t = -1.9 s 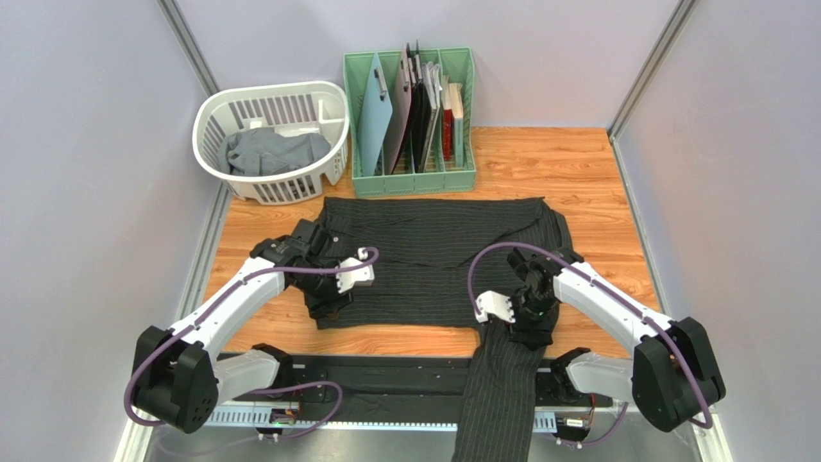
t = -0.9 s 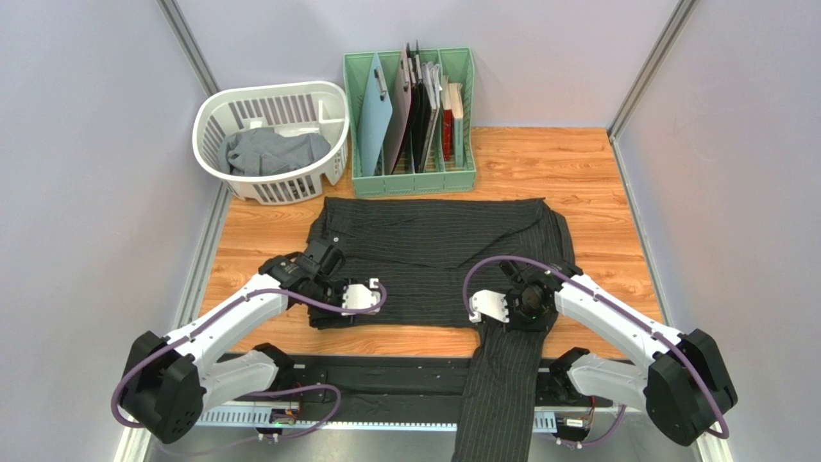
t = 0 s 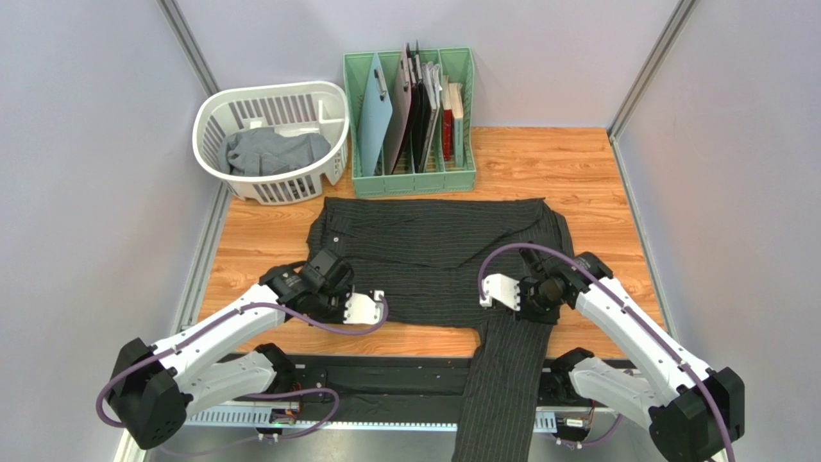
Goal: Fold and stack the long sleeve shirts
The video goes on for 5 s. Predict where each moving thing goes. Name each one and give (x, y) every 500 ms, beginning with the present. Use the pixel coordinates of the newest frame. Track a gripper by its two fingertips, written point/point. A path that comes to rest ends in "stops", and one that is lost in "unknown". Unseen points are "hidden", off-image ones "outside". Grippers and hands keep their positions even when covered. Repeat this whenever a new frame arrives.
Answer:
robot's left gripper: (332, 313)/(332, 313) (333, 280)/(333, 280) (335, 287)/(335, 287) (333, 292)/(333, 292) (330, 281)/(330, 281) (335, 256)/(335, 256) (319, 244)/(323, 253) (326, 262)/(330, 269) (318, 273)/(322, 282) (367, 245)/(370, 286) (447, 357)/(425, 392)
robot's right gripper: (532, 320)/(532, 320) (532, 292)/(532, 277) (535, 349)/(534, 323) (533, 329)/(533, 329) (538, 307)/(538, 307) (525, 269)/(527, 261) (545, 272)/(554, 259) (538, 274)/(543, 270) (538, 279)/(548, 271) (539, 271)/(556, 249) (527, 276)/(545, 259)

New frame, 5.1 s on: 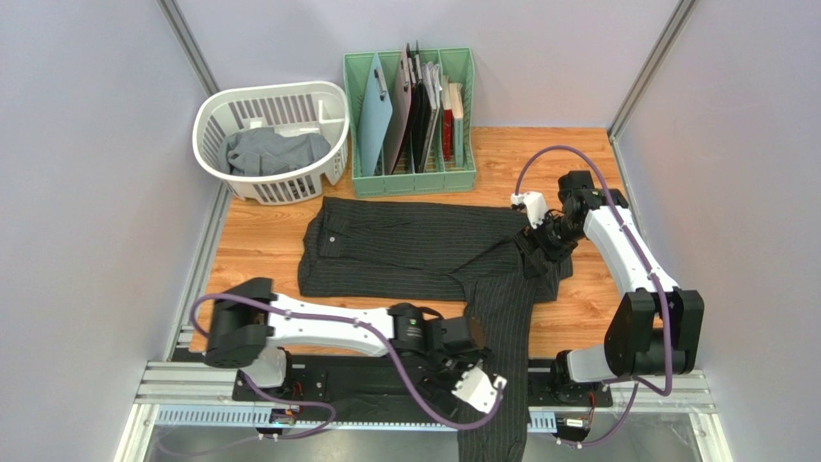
dark pinstriped long sleeve shirt: (452, 284) (452, 284) (452, 284) (445, 279) (444, 275) (444, 273) (439, 257) stops
robot's left gripper: (466, 364)/(444, 398) (483, 395)/(472, 407) (475, 391)/(471, 396) (450, 331)/(436, 355) (470, 386)/(444, 413) (460, 389)/(460, 389) (467, 291)/(467, 291) (462, 303)/(462, 303) (467, 304)/(467, 304) (469, 304)/(469, 304) (430, 258)/(429, 275)
robot's right gripper: (526, 276)/(545, 260) (524, 276)/(542, 262) (525, 278)/(543, 263) (526, 278)/(544, 262) (527, 278)/(545, 262) (525, 276)/(544, 260) (518, 261)/(535, 226) (516, 305)/(524, 260) (504, 315)/(501, 273) (487, 309)/(483, 283) (482, 293)/(482, 293)

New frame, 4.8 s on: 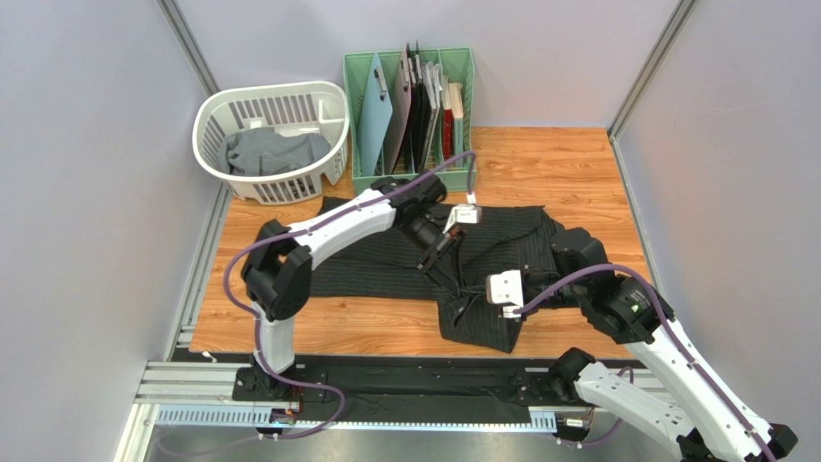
dark pinstriped long sleeve shirt: (439, 261) (439, 262) (439, 259) (439, 258) (437, 247) (437, 239) (437, 243) (435, 250) stops
robot's left gripper: (461, 290)/(458, 294) (372, 215)/(381, 261) (428, 247)/(432, 286) (448, 250)/(452, 278) (432, 240)/(432, 240) (439, 122)/(439, 122) (442, 137)/(442, 137) (393, 221)/(393, 221) (359, 244)/(359, 244) (344, 228)/(334, 248) (340, 214)/(337, 249)
robot's right gripper: (481, 294)/(481, 294) (476, 285)/(476, 285) (462, 269)/(462, 269) (455, 273)/(455, 273) (463, 271)/(472, 236) (516, 221)/(533, 209) (512, 255)/(518, 251) (507, 277)/(507, 277) (512, 284)/(512, 284) (517, 278)/(517, 278) (522, 260)/(522, 260)

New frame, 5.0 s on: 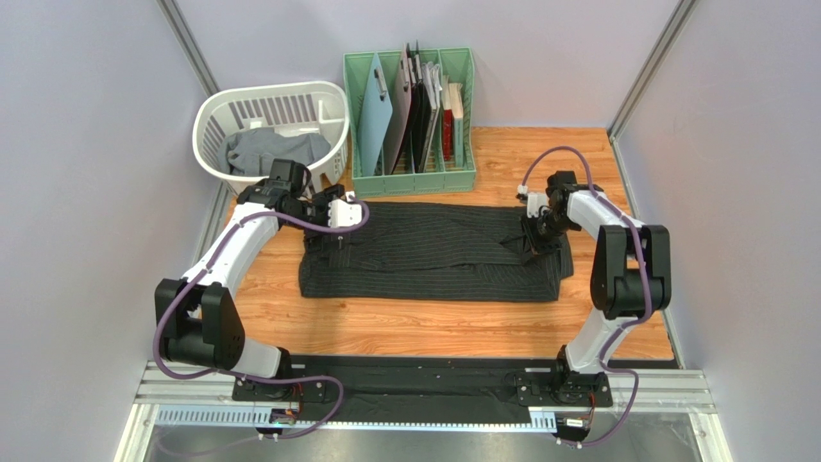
dark pinstriped long sleeve shirt: (435, 252) (464, 240) (471, 241) (483, 256) (496, 258) (509, 242) (512, 231) (512, 231) (513, 231) (525, 236) (525, 236)
robot's left gripper: (340, 214)/(340, 248) (343, 212)/(351, 243) (391, 241)/(392, 265) (414, 276)/(413, 298) (425, 281)/(430, 309) (403, 254)/(411, 286) (407, 231)/(414, 267) (450, 229)/(449, 254) (458, 270)/(457, 282) (486, 294)/(487, 307) (461, 278)/(455, 304)
robot's right gripper: (524, 263)/(524, 263) (565, 213)/(565, 213) (567, 190)/(572, 189) (554, 223)/(559, 223) (550, 233)/(553, 233) (551, 192)/(554, 191) (547, 177)/(566, 169) (536, 171)/(566, 153) (543, 278)/(566, 259) (558, 290)/(575, 279) (551, 331)/(553, 307)

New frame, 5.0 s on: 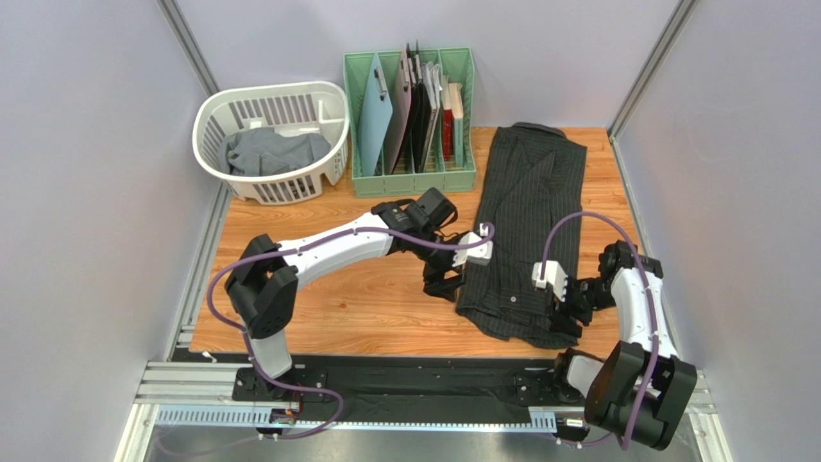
dark pinstriped long sleeve shirt: (525, 236) (525, 236) (526, 235) (527, 227) (526, 228) (521, 237) (520, 231) (517, 225) stops
robot's left gripper: (461, 276)/(456, 302) (465, 285)/(454, 312) (473, 295)/(458, 320) (468, 304)/(468, 304) (472, 289)/(472, 289) (467, 307)/(467, 307) (475, 257)/(475, 257) (470, 231)/(470, 231) (478, 202)/(478, 202) (471, 182)/(477, 195) (430, 207)/(439, 220)
robot's right gripper: (551, 329)/(554, 306) (554, 347)/(551, 321) (552, 334)/(551, 319) (555, 317)/(555, 317) (564, 299)/(564, 299) (565, 302)/(565, 302) (564, 269)/(564, 269) (553, 247)/(553, 247) (553, 233)/(553, 233) (552, 237)/(563, 226) (534, 210)/(547, 203)

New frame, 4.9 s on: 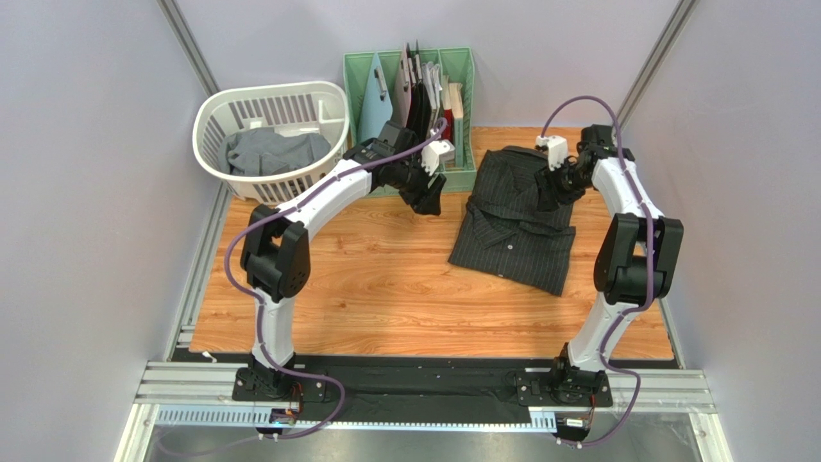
dark pinstriped long sleeve shirt: (516, 221) (516, 225) (500, 259) (478, 276) (471, 273) stops
robot's left gripper: (431, 201)/(441, 214) (410, 208)/(420, 222) (380, 206)/(392, 218) (352, 209)/(367, 218) (365, 237)/(374, 248) (407, 242)/(411, 248) (411, 245)/(415, 252) (393, 249)/(395, 251) (401, 246)/(406, 267) (427, 275)/(428, 291) (441, 234)/(447, 248)
robot's right gripper: (539, 210)/(553, 203) (520, 229)/(529, 224) (510, 267)/(514, 261) (487, 285)/(489, 279) (479, 249)/(483, 244) (511, 242)/(516, 242) (502, 243)/(504, 242) (512, 246)/(513, 246) (530, 260)/(544, 254) (524, 282)/(533, 276) (519, 262)/(519, 262)

